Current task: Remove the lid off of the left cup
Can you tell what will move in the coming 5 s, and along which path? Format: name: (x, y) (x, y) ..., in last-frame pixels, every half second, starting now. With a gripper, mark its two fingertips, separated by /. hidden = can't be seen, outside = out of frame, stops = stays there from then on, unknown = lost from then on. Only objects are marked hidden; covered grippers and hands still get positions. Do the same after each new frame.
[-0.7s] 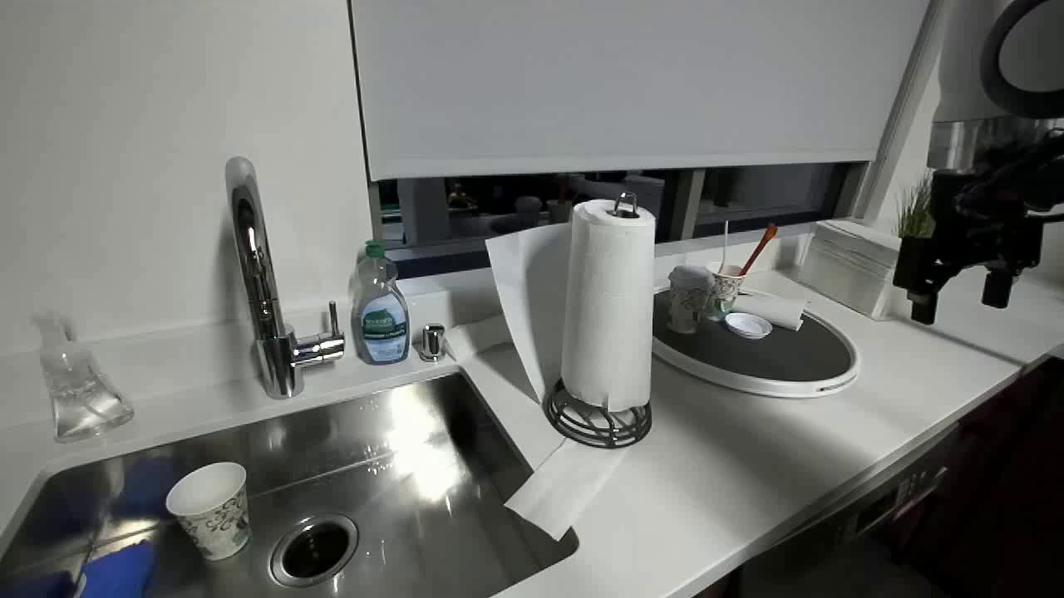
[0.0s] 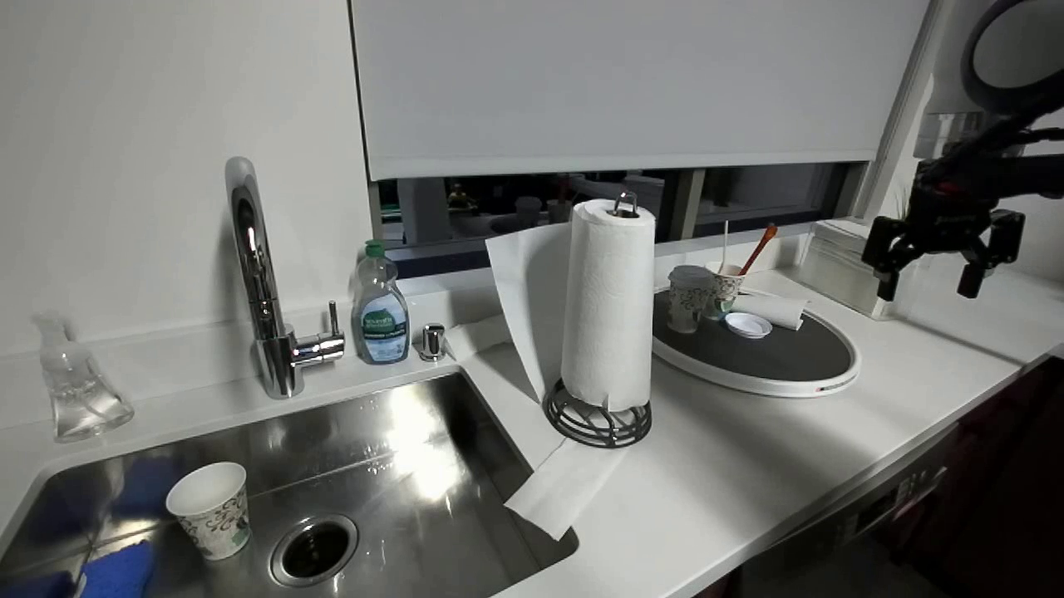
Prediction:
gripper: (962, 294)/(887, 298) (892, 269)/(825, 262) (885, 267)/(818, 260) (868, 249)/(808, 245) (815, 212)/(770, 218) (786, 207)/(746, 216) (753, 200)/(717, 214) (709, 221)/(680, 240) (710, 249)/(680, 262) (700, 261)/(673, 276) (692, 267)/(671, 282)

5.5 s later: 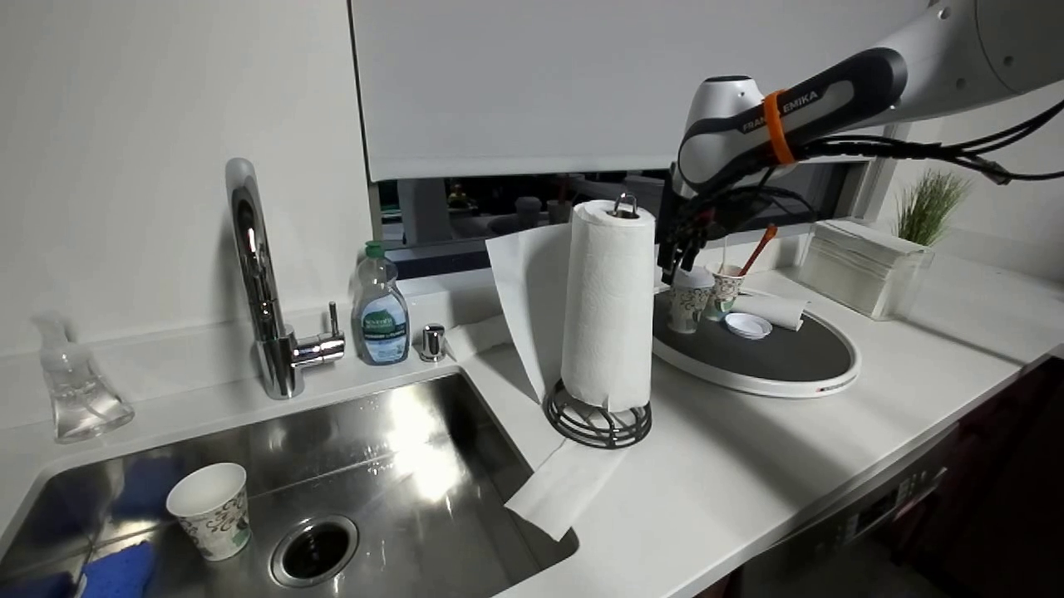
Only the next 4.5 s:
white plastic cup lid: (692, 276) (689, 276) (685, 276) (684, 270) (697, 261) (749, 277) (798, 331) (796, 351) (790, 345) (783, 364)
gripper: (686, 268)/(668, 281) (685, 272)/(667, 285) (676, 278)/(670, 283) (677, 275)/(675, 276) (682, 255)/(680, 257) (747, 269)/(744, 271) (786, 336)/(783, 338) (776, 347)/(772, 348) (772, 335)/(763, 335) (785, 310)/(745, 313)

